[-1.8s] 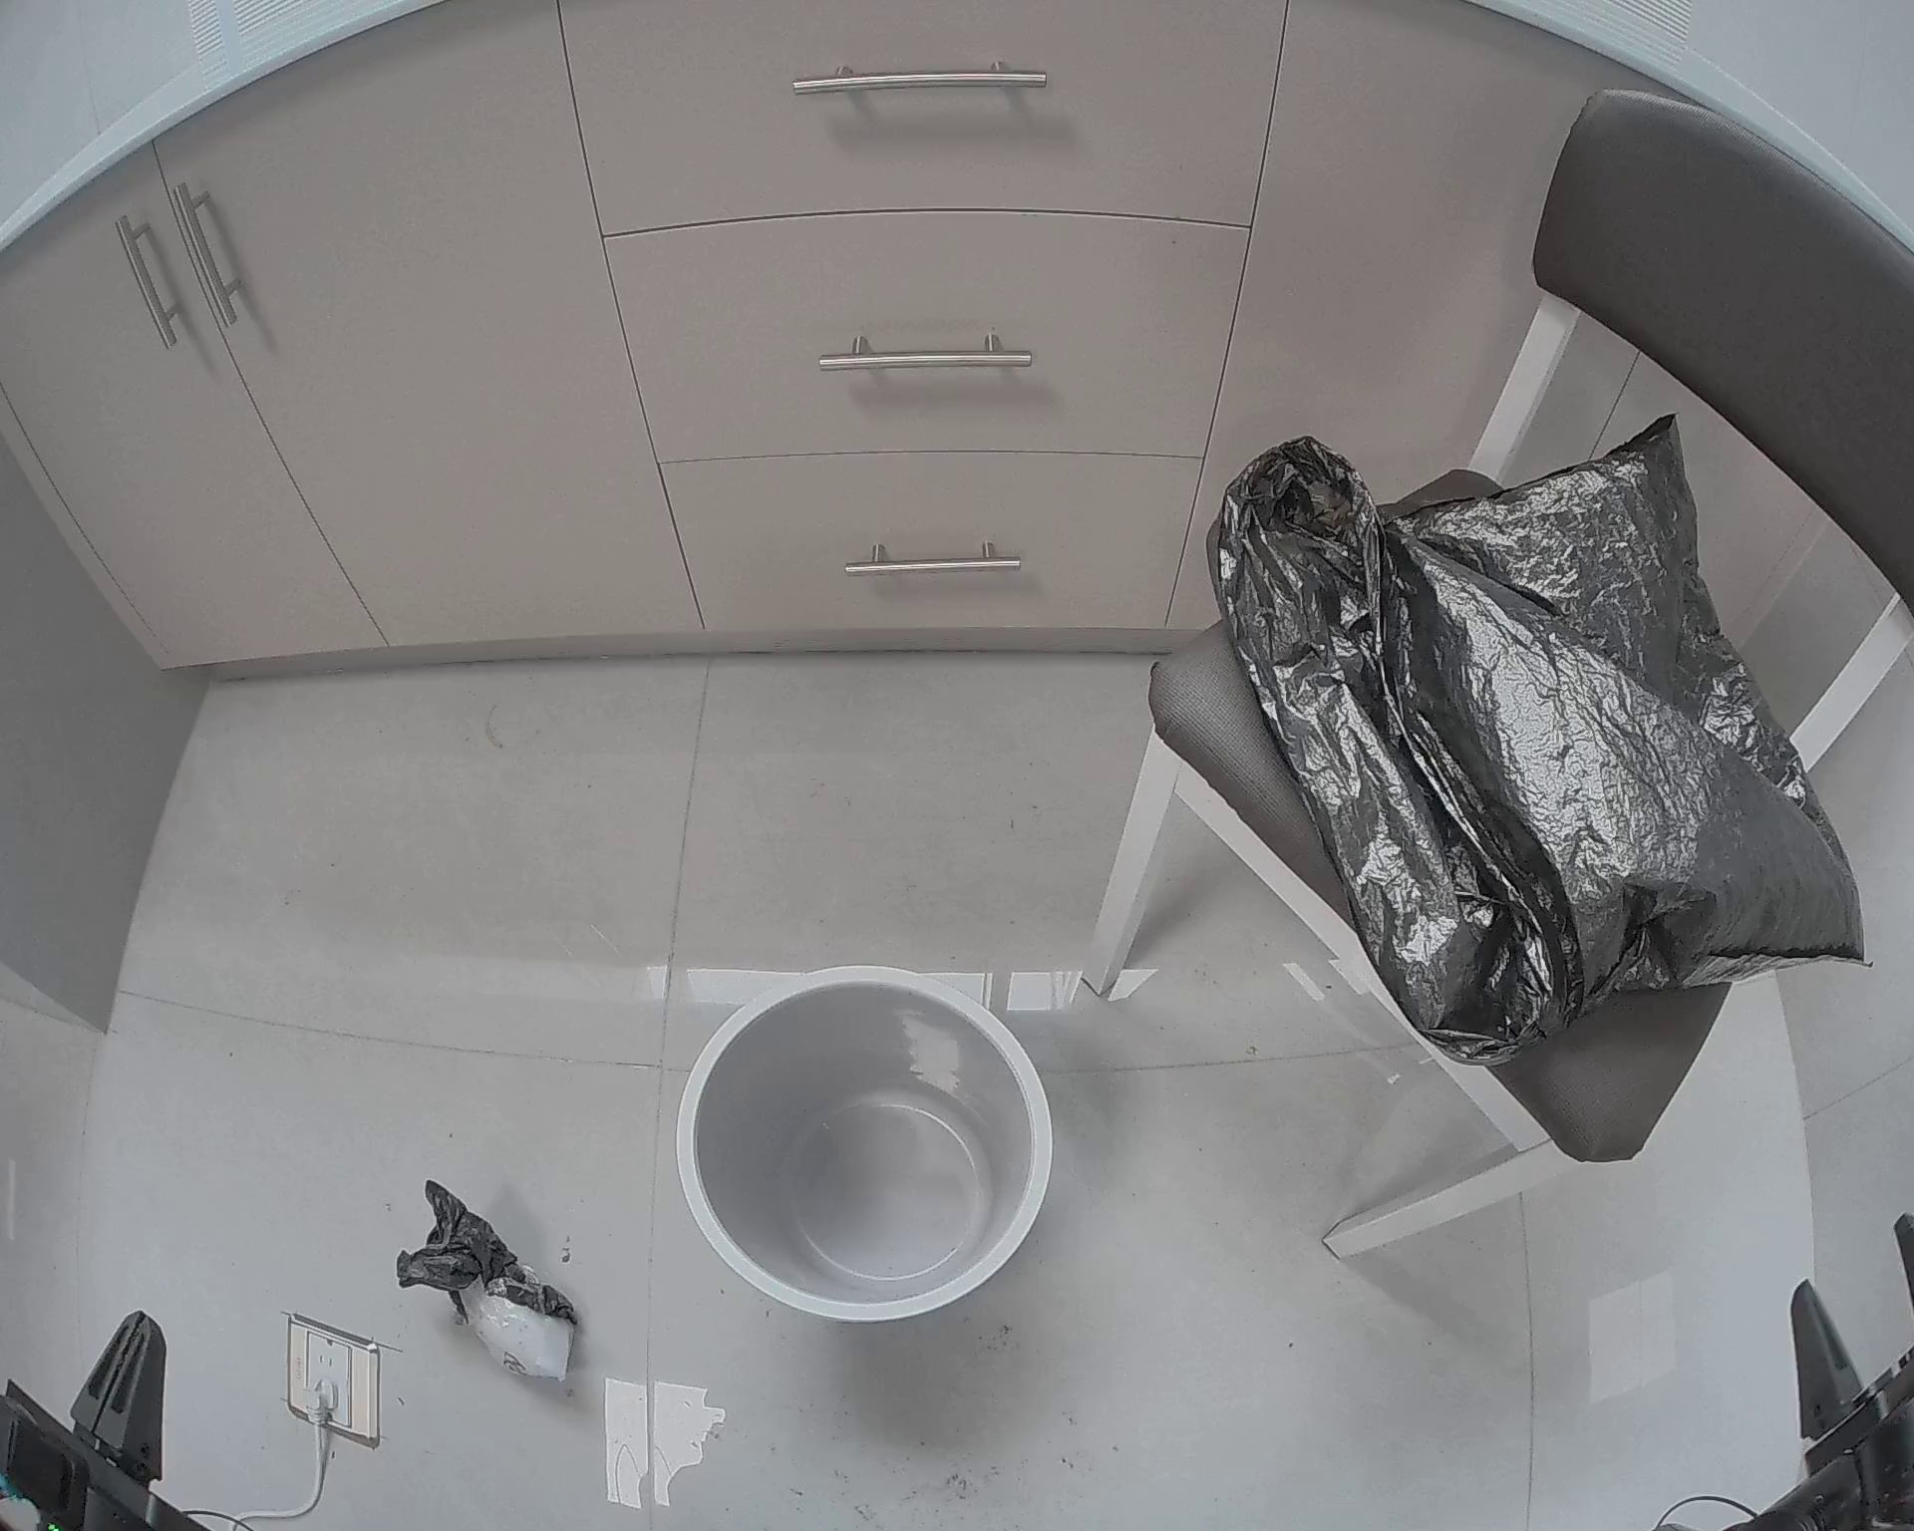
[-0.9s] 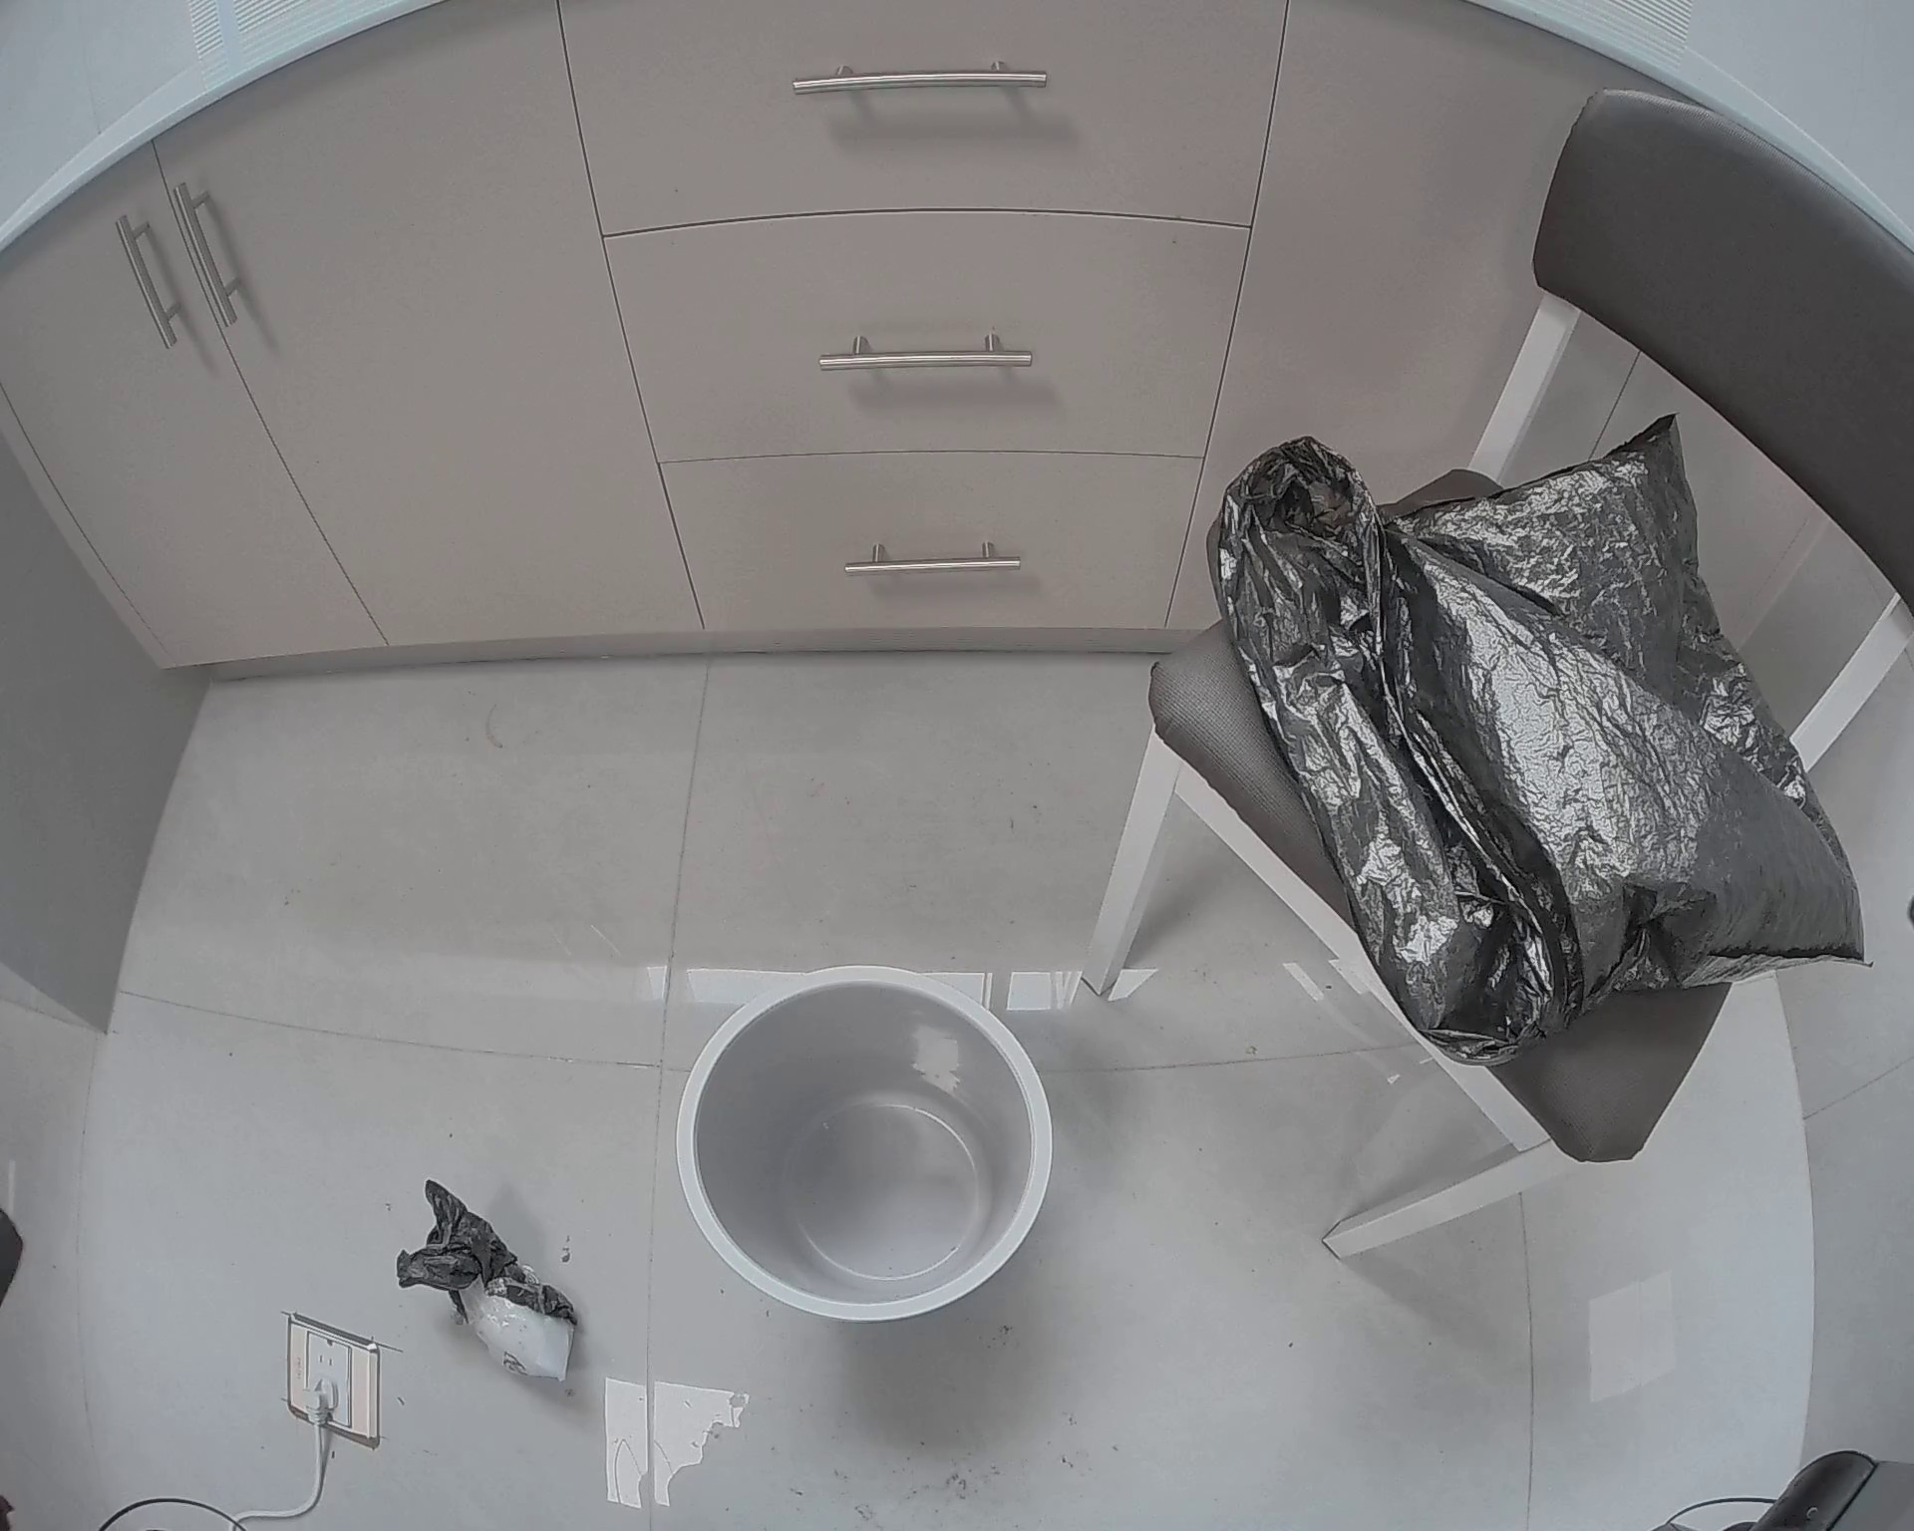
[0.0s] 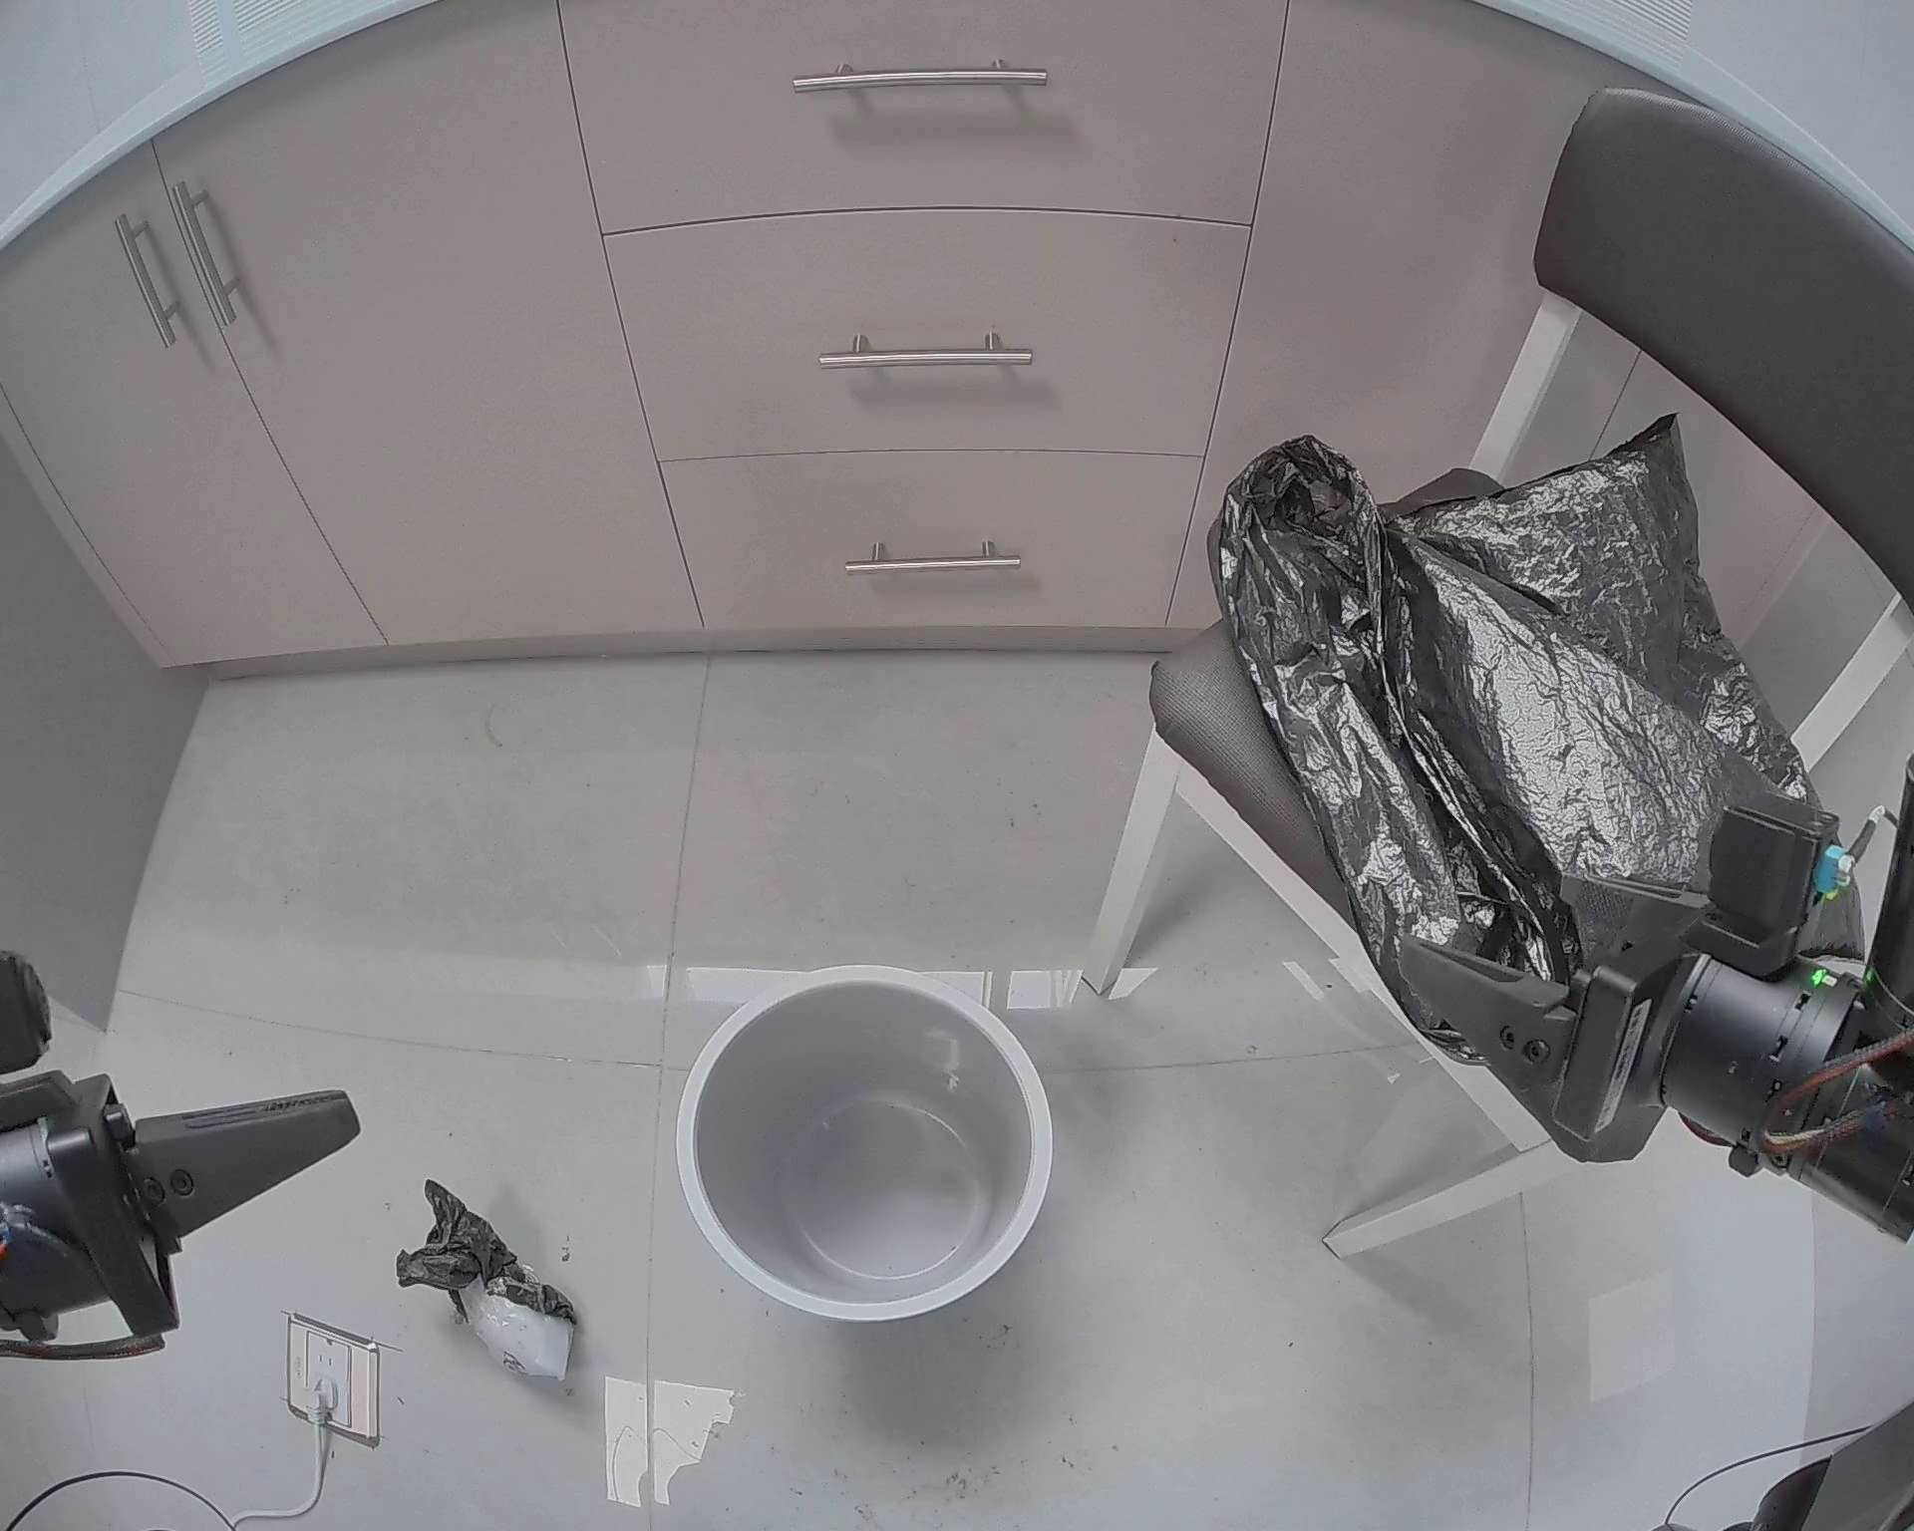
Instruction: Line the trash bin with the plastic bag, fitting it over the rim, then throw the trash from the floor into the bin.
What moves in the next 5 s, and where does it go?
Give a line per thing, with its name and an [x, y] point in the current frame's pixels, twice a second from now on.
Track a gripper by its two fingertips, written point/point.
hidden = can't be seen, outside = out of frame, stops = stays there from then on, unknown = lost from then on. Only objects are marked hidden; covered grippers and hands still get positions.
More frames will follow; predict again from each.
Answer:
black plastic bag: [1537, 748] [1537, 748] [1537, 748] [1537, 748] [1537, 748] [1537, 748] [1537, 748] [1537, 748] [1535, 749] [1507, 750] [1486, 780]
robot's left gripper: [343, 1109]/[345, 1112] [377, 1119]/[416, 1135] [371, 1111]/[445, 1141] [375, 1104]/[448, 1136] [373, 1102]/[447, 1134] [374, 1103]/[447, 1135] [373, 1104]/[447, 1136] [374, 1105]/[447, 1137] [369, 1106]/[441, 1140] stops
robot's right gripper: [1415, 923]/[1570, 868] [1383, 946]/[1546, 885] [1427, 963]/[1587, 907] [1408, 993]/[1569, 936] [1411, 905]/[1571, 875] [1468, 924]/[1619, 899] [1474, 939]/[1623, 917] [1481, 956]/[1628, 937] [1537, 958]/[1561, 955] [1482, 917]/[1487, 917] [1451, 811]/[1454, 813]

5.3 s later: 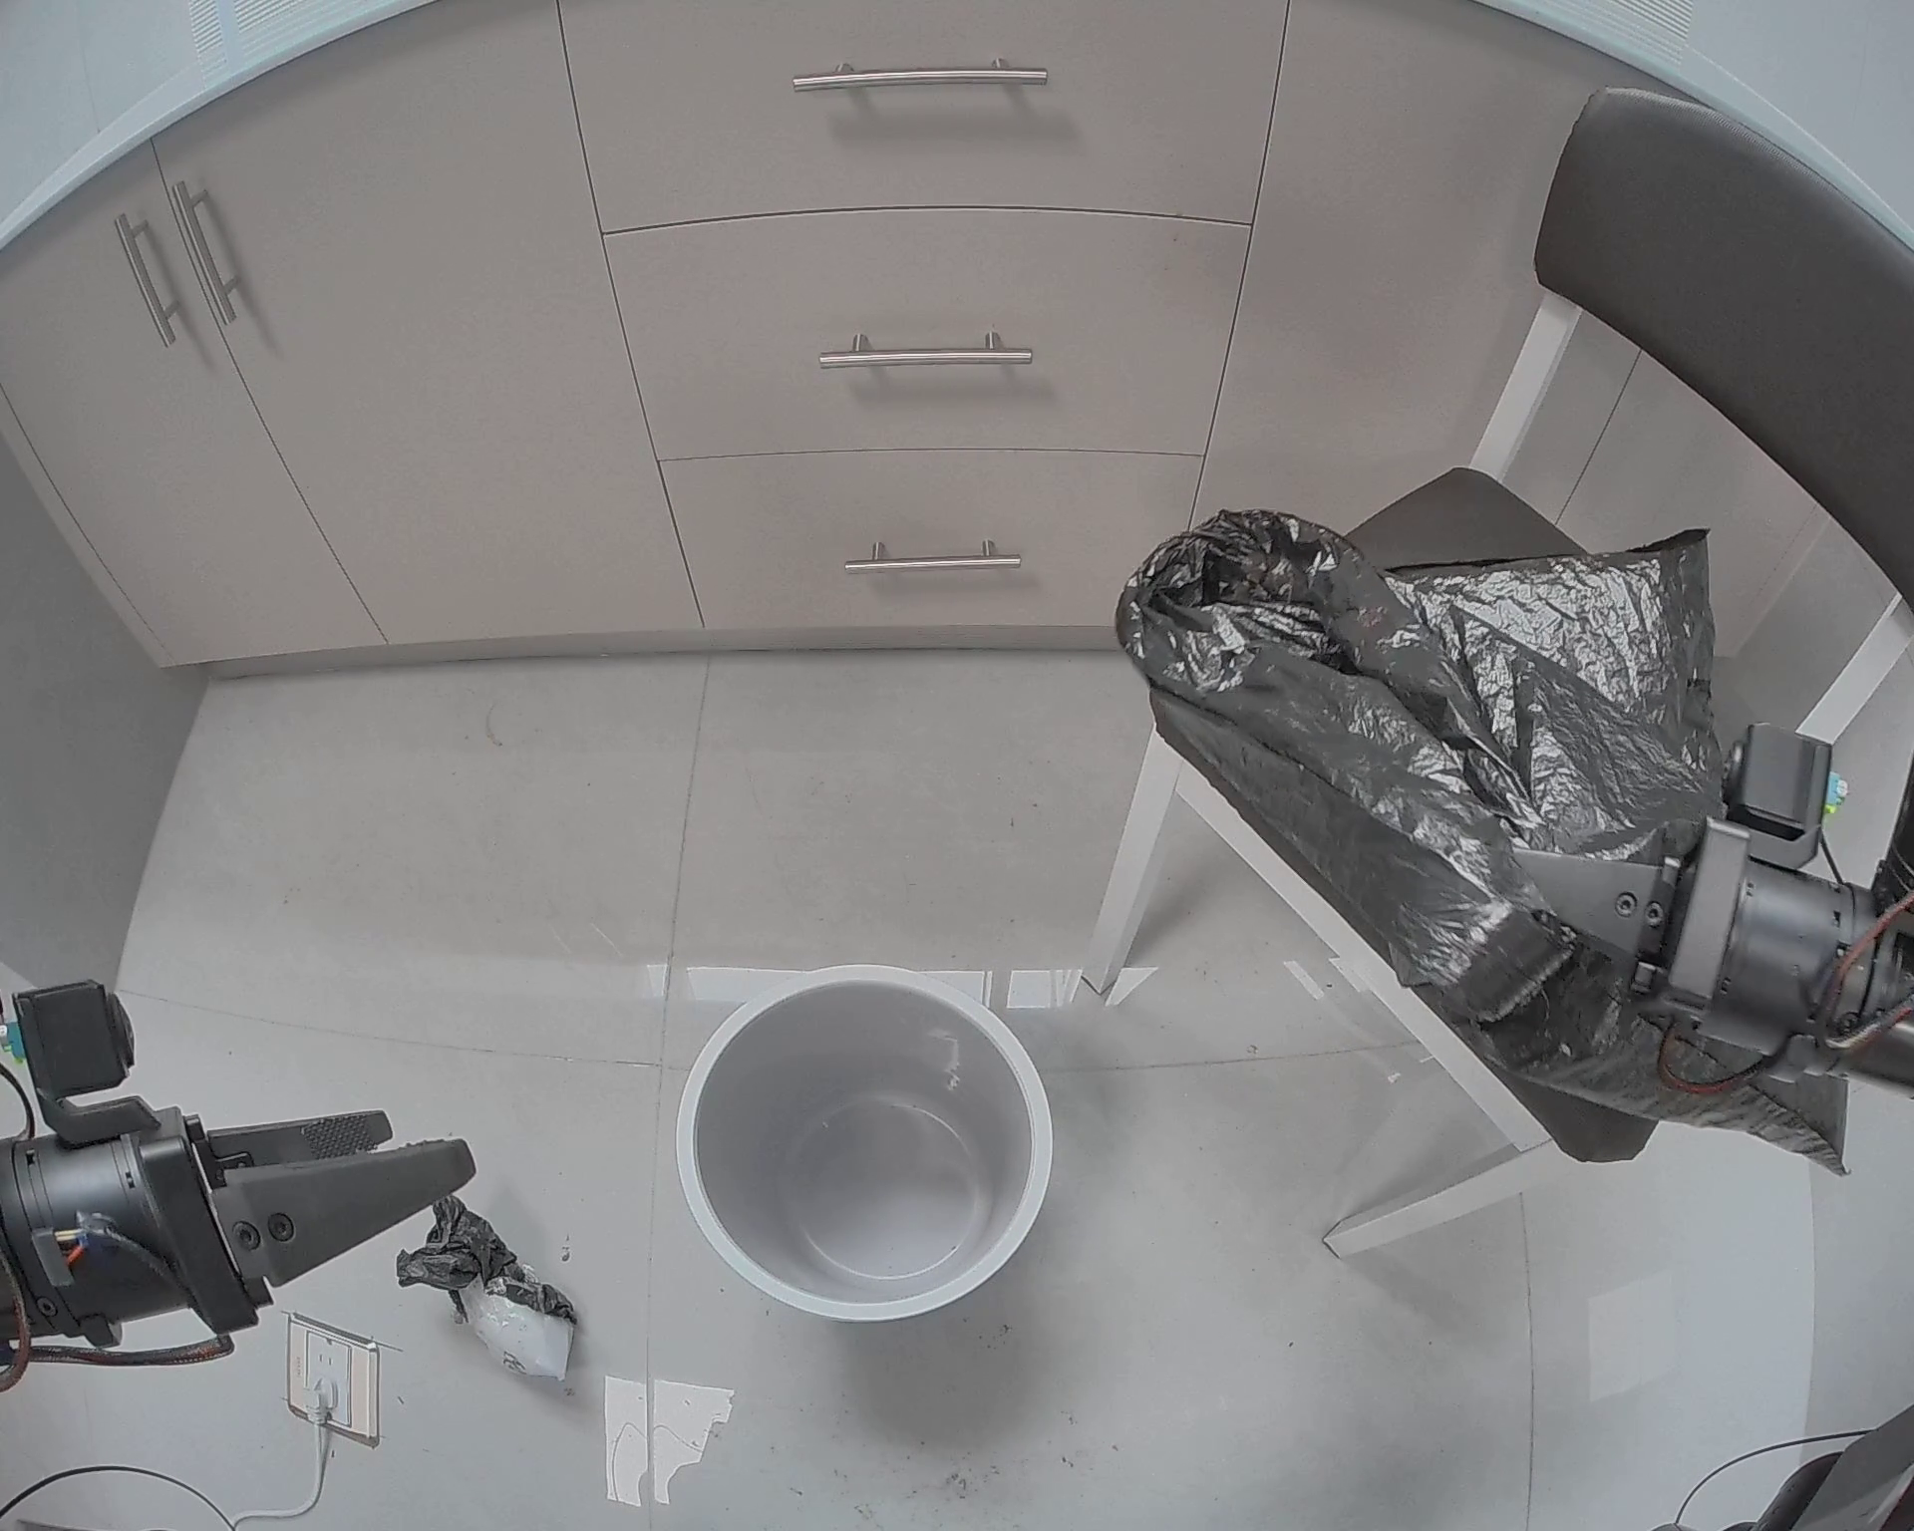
black plastic bag: [1483, 810] [1500, 944] [1523, 1018] [1532, 1062] [1528, 1106] [1520, 1139] [1495, 1121] [1459, 1118] [1439, 1130] [1388, 1109] [1166, 1082]
robot's left gripper: [381, 1125]/[455, 1157] [465, 1090]/[496, 1074] [631, 1111]/[672, 1042] [827, 1167]/[885, 1123] [900, 1192]/[966, 1161] [899, 1117]/[947, 1060] [1014, 1188]/[1073, 1161] [1031, 1238]/[1093, 1217] [1058, 1215]/[1070, 1208] [1049, 1151]/[1051, 1150] [749, 945]/[745, 943]
robot's right gripper: [1464, 842]/[1466, 844] [1568, 956]/[1565, 953] [1652, 1027]/[1648, 1022] [1752, 934]/[1746, 929] [1793, 925]/[1784, 919] [1780, 1056]/[1771, 1048] [1675, 936]/[1666, 927] [1512, 919]/[1506, 909] [1488, 935]/[1484, 925] [1453, 924]/[1451, 912] [1305, 912]/[1309, 901]

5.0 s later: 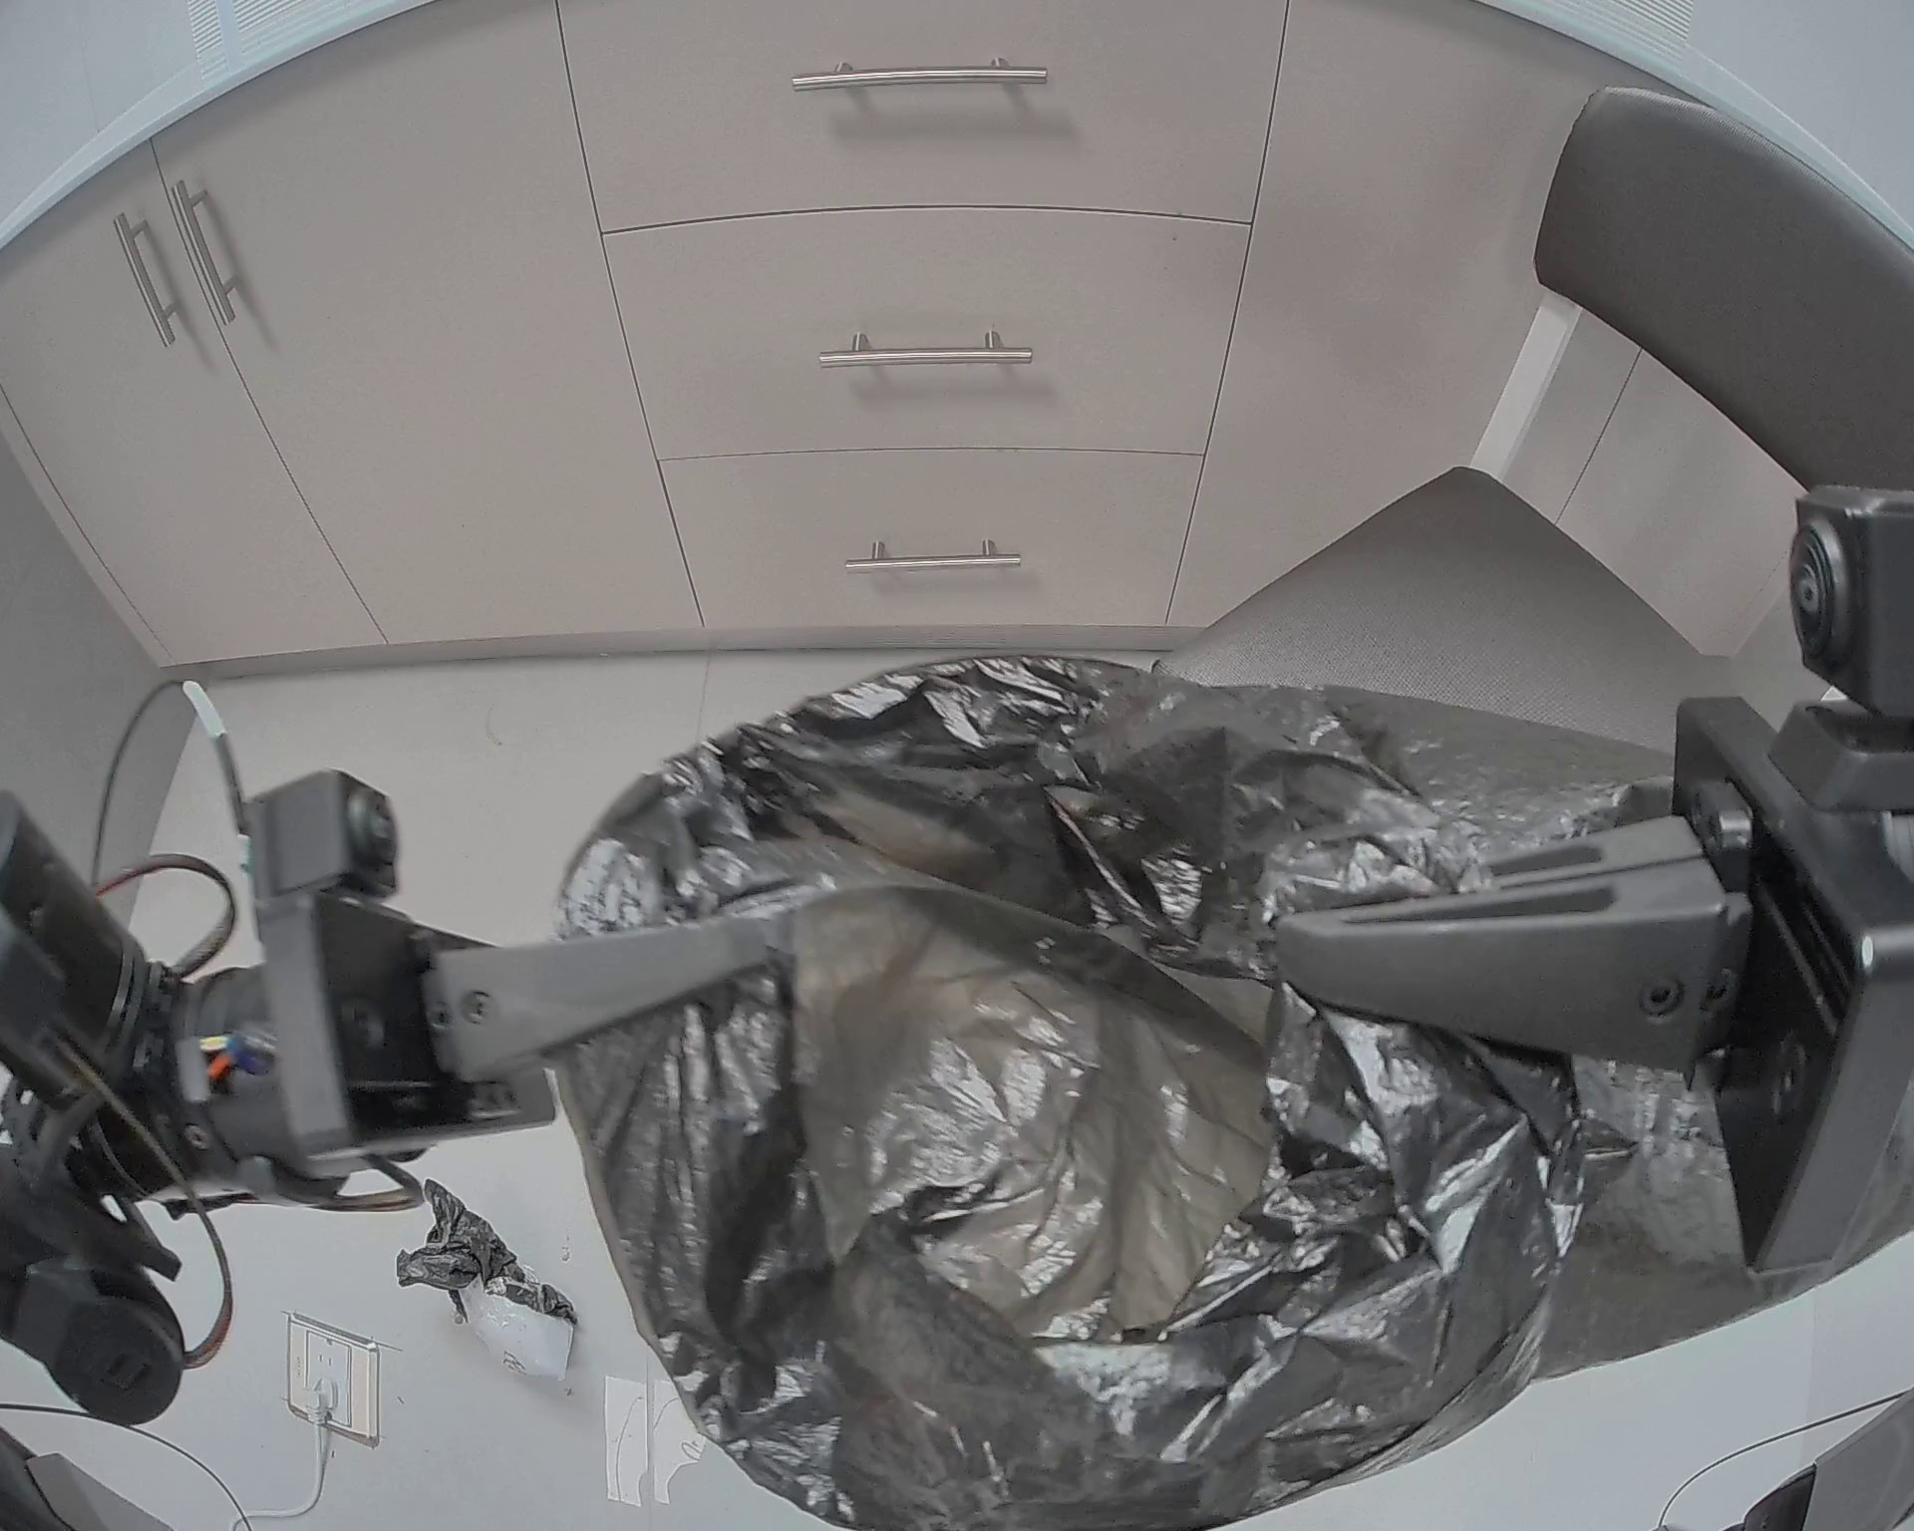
black plastic bag: [1166, 1082] [794, 1033] [751, 1080] [866, 1136] [909, 1169] [879, 1169] [837, 1160] [787, 1155] [780, 1160] [823, 1152] [870, 1139]
robot's left gripper: [749, 945]/[745, 943] [312, 927]/[302, 923] [451, 973]/[447, 967] [658, 1072]/[657, 1066] [637, 1093]/[637, 1087] [593, 1126]/[593, 1121] [569, 1091]/[570, 1087] [506, 1076]/[506, 1071] [531, 1091]/[531, 1086] [593, 1033]/[596, 1029] [660, 1073]/[663, 1070]
robot's right gripper: [1305, 912]/[1309, 901] [1060, 847]/[1069, 839] [880, 995]/[890, 988] [949, 1035]/[957, 1030] [880, 1070]/[889, 1065] [812, 1090]/[819, 1086] [765, 1072]/[773, 1067] [660, 1071]/[669, 1066] [689, 1104]/[697, 1100] [749, 1049]/[757, 1045] [813, 1017]/[820, 1014]

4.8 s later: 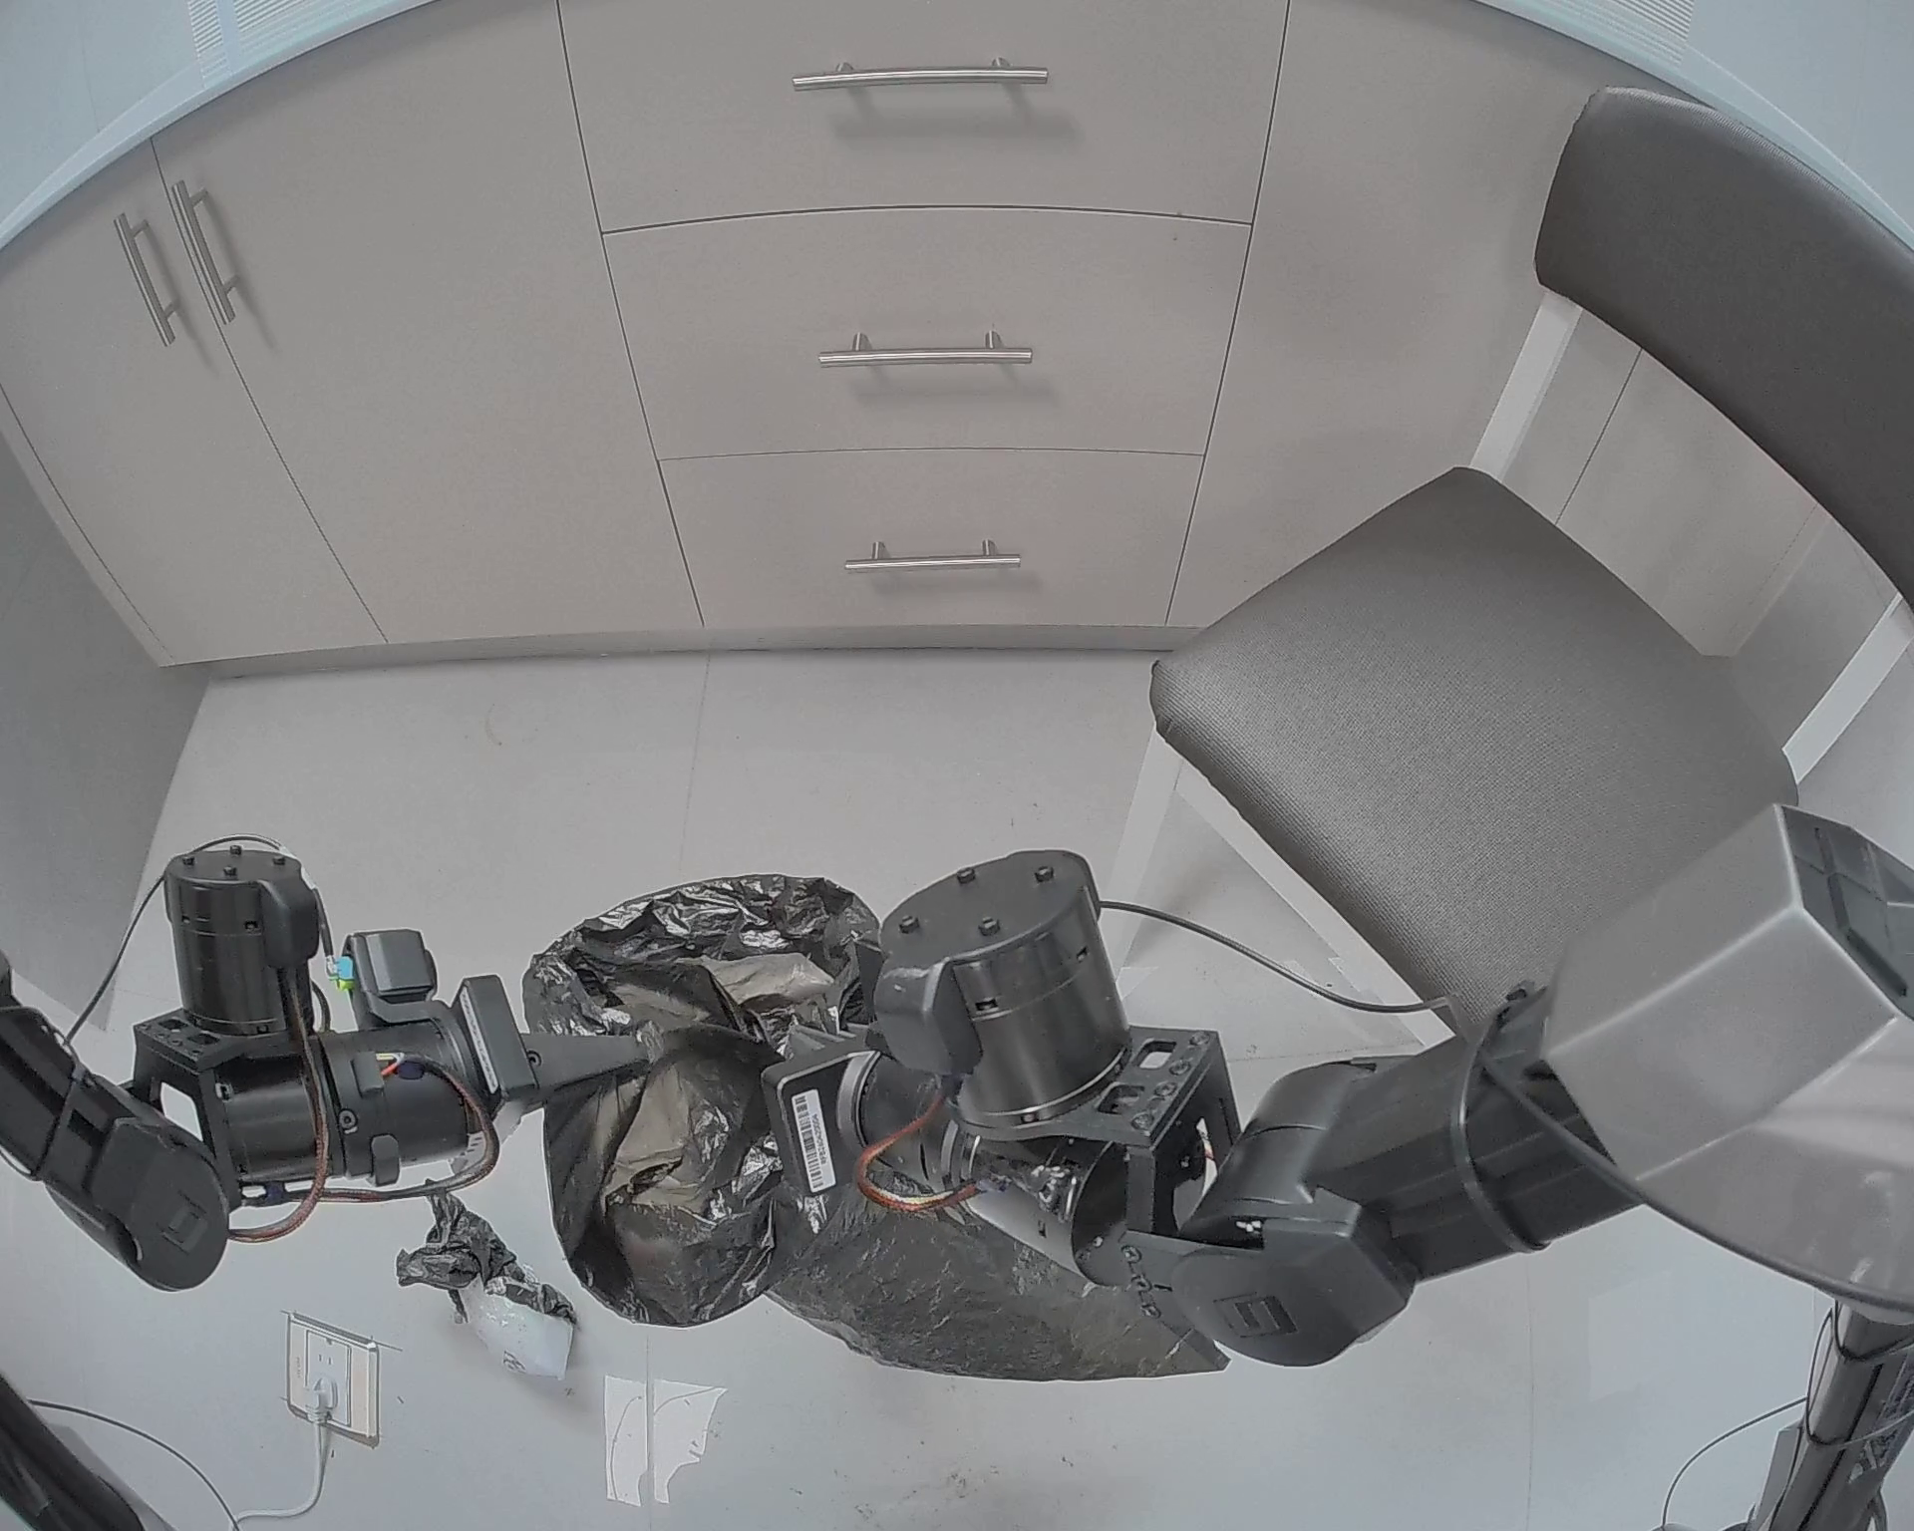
black plastic bag: [855, 1139] [891, 1139] stops
robot's left gripper: [636, 1052]/[639, 1048] [702, 1088]/[706, 1085] [732, 1089]/[736, 1086] [728, 1117]/[731, 1114] [707, 1151]/[711, 1149] [714, 1202]/[719, 1200] [709, 1203]/[725, 1196] [617, 1169]/[722, 1126] [528, 1044]/[651, 1024] [570, 1050]/[692, 1032] [573, 1061]/[694, 1040]
robot's right gripper: [794, 1021]/[802, 1018] [842, 1015]/[849, 1013] [876, 989]/[883, 987] [915, 966]/[922, 965] [940, 979]/[947, 978] stops

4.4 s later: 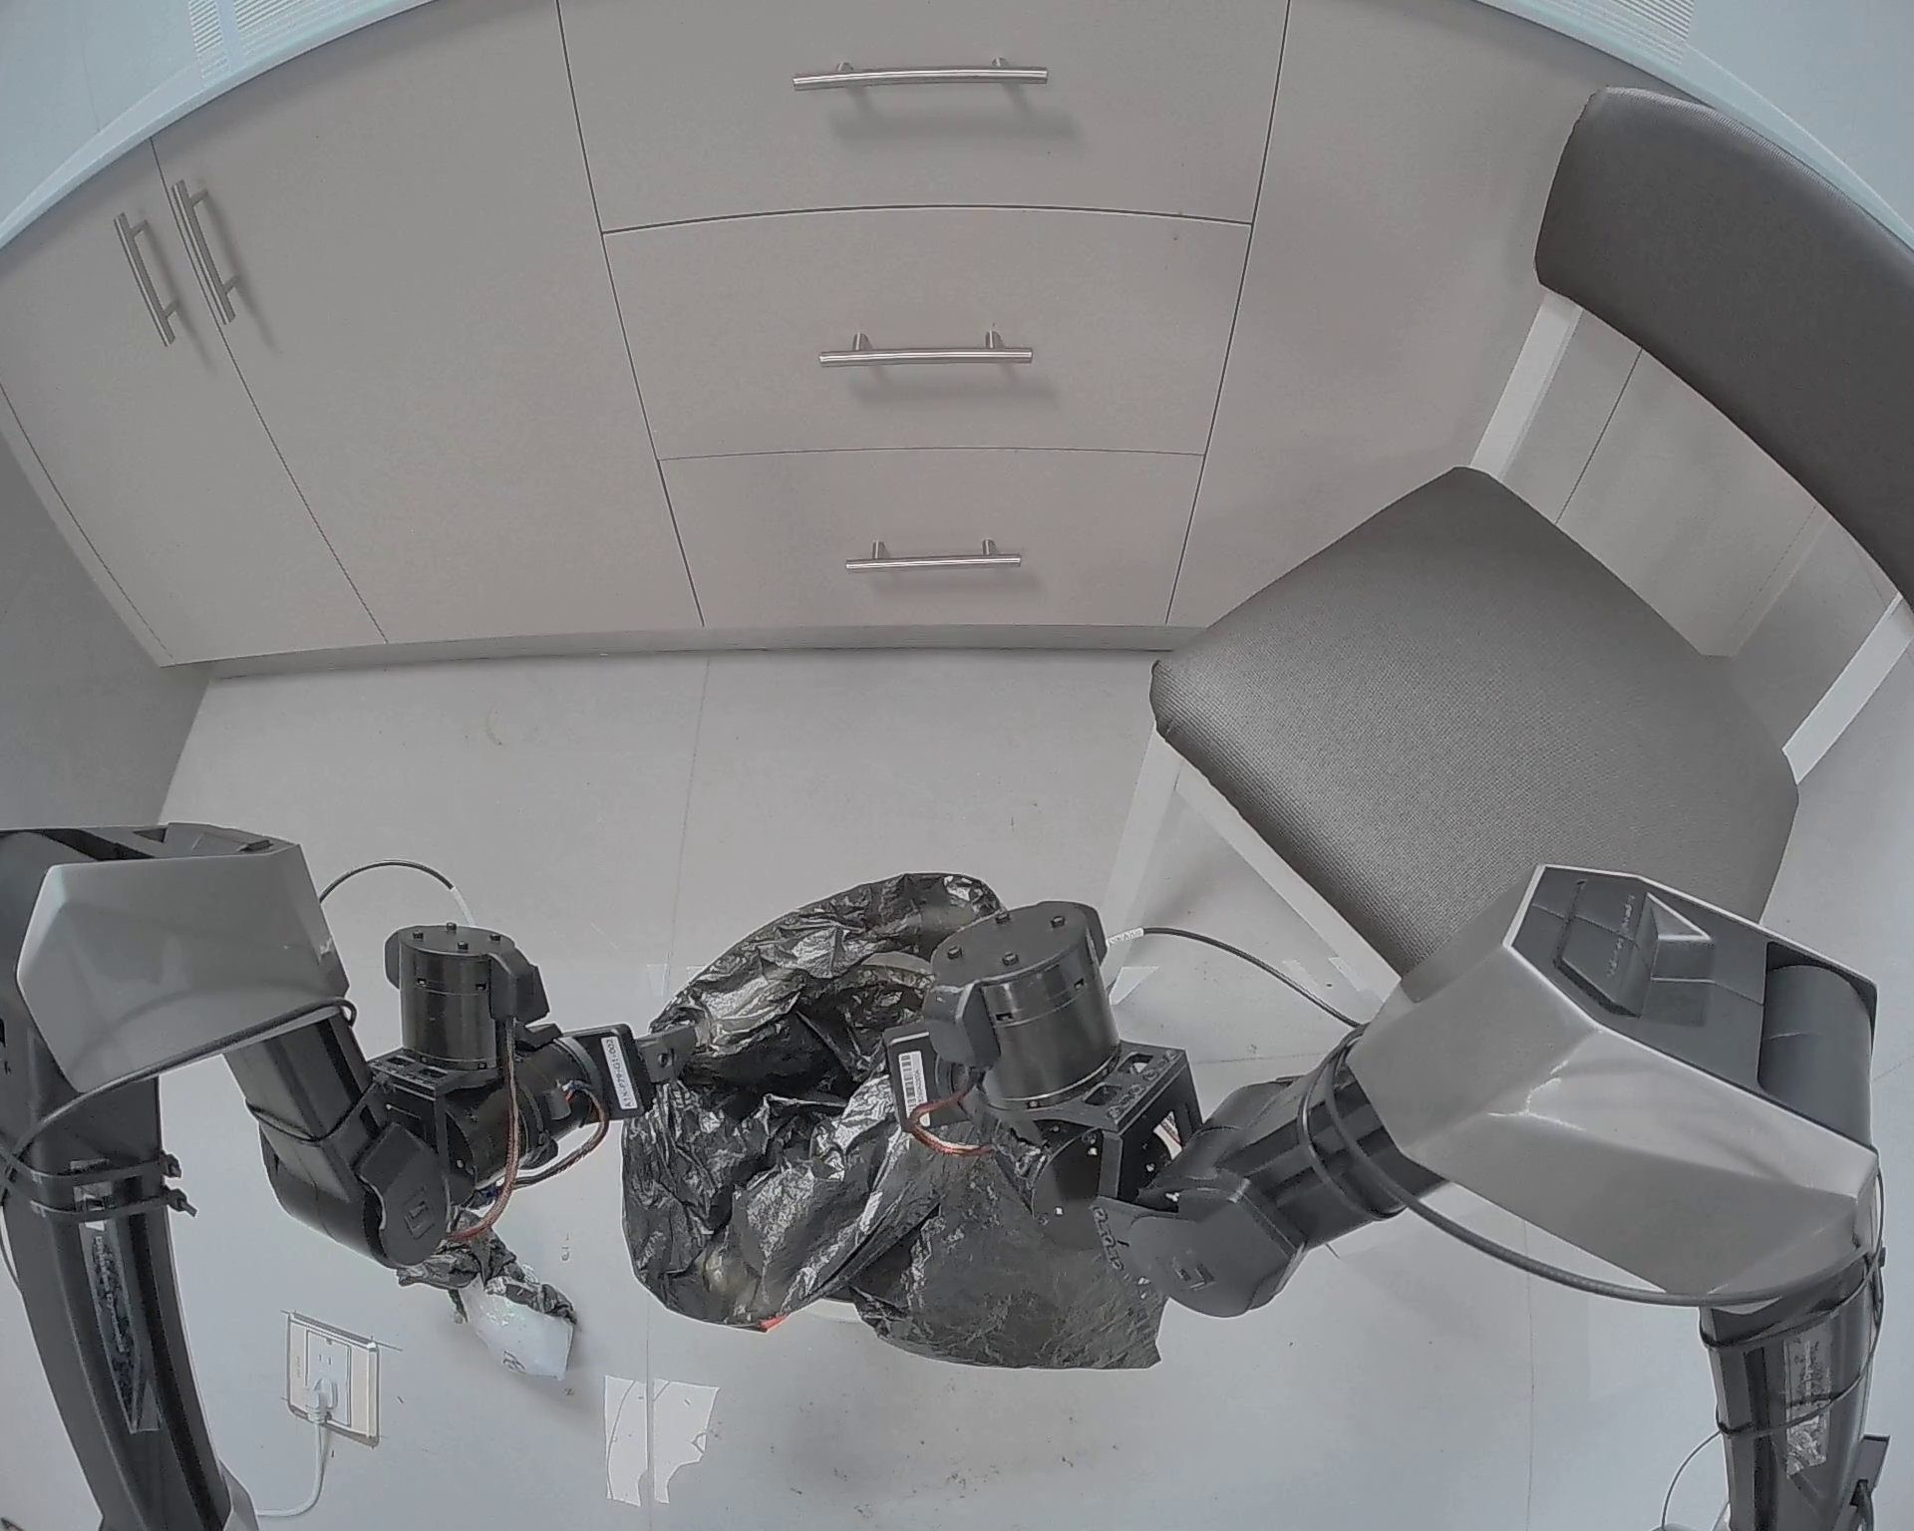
robot's left gripper: [566, 1049]/[688, 1031] [573, 1060]/[695, 1041] [551, 1044]/[669, 1011] [559, 1077]/[678, 1047] [573, 1096]/[693, 1070] [551, 1083]/[667, 1045] [552, 1038]/[684, 998] [647, 1113]/[789, 1169] [741, 1202]/[876, 1300] [797, 1173]/[940, 1276] [839, 1162]/[982, 1266]

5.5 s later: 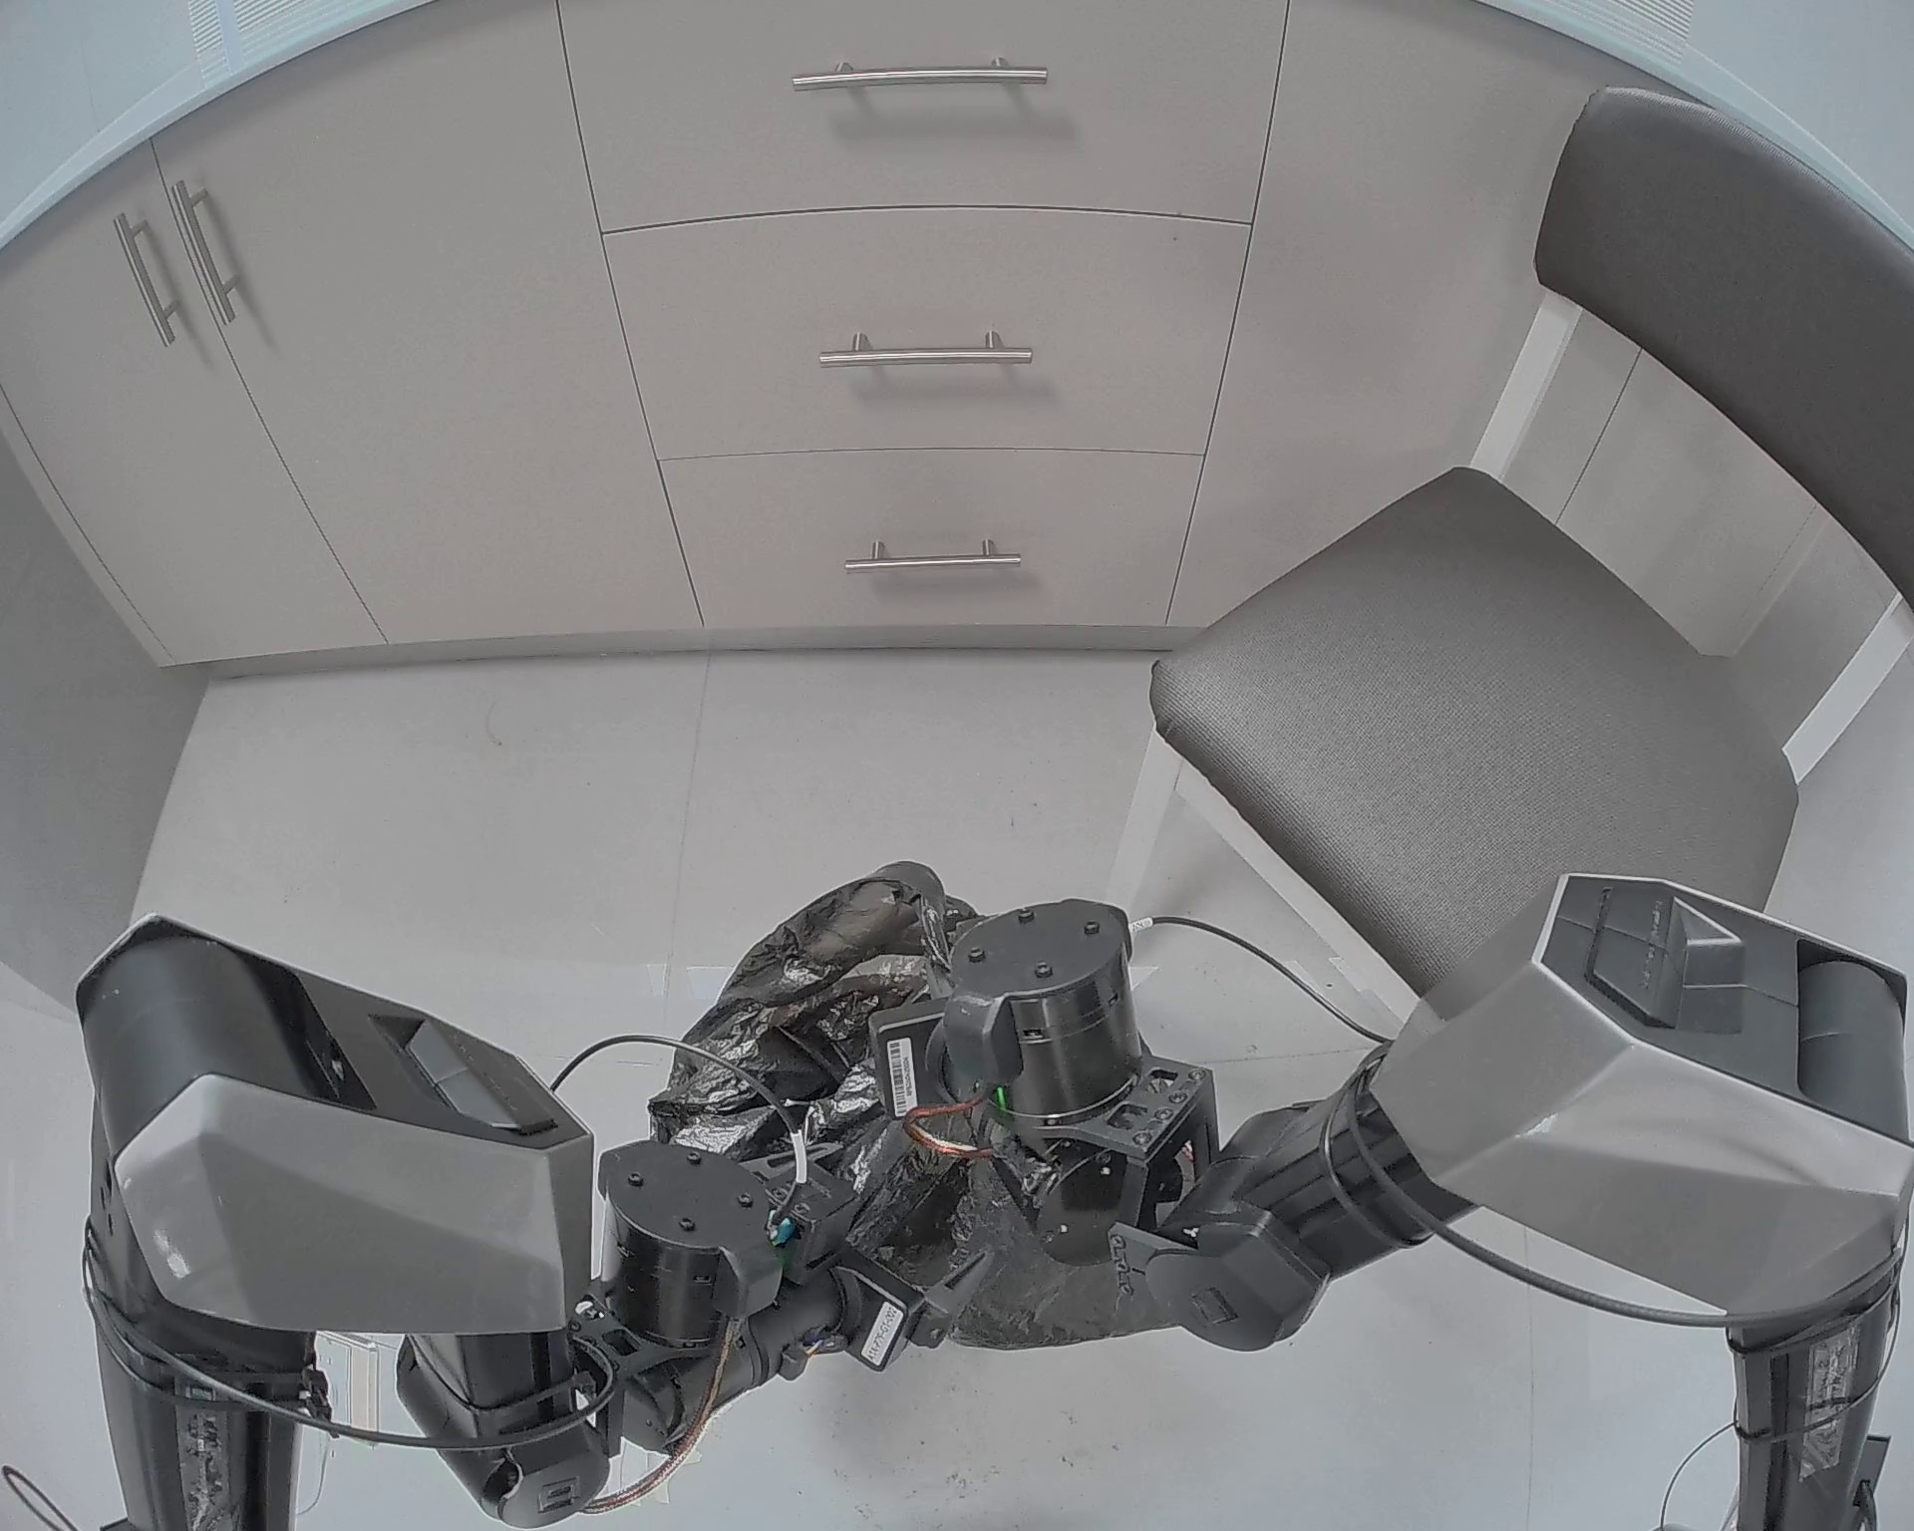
black plastic bag: [903, 1124] [900, 1123] [901, 1123] [919, 1133] stops
robot's left gripper: [838, 1156]/[982, 1250] [920, 1202]/[928, 1206] [888, 1165]/[895, 1168] [832, 1110]/[840, 1112] [823, 1047]/[830, 1049] [811, 1018]/[818, 1018] stops
robot's right gripper: [935, 952]/[943, 950] [936, 953]/[944, 951] [878, 973]/[977, 951] [892, 991]/[1067, 950] [1038, 1124]/[1203, 1065] [1011, 1263]/[1164, 1186] [983, 1344]/[1132, 1253] [934, 1323]/[1079, 1226] [915, 1298]/[1056, 1203] [917, 1264]/[1055, 1177] [977, 1208]/[984, 1204]

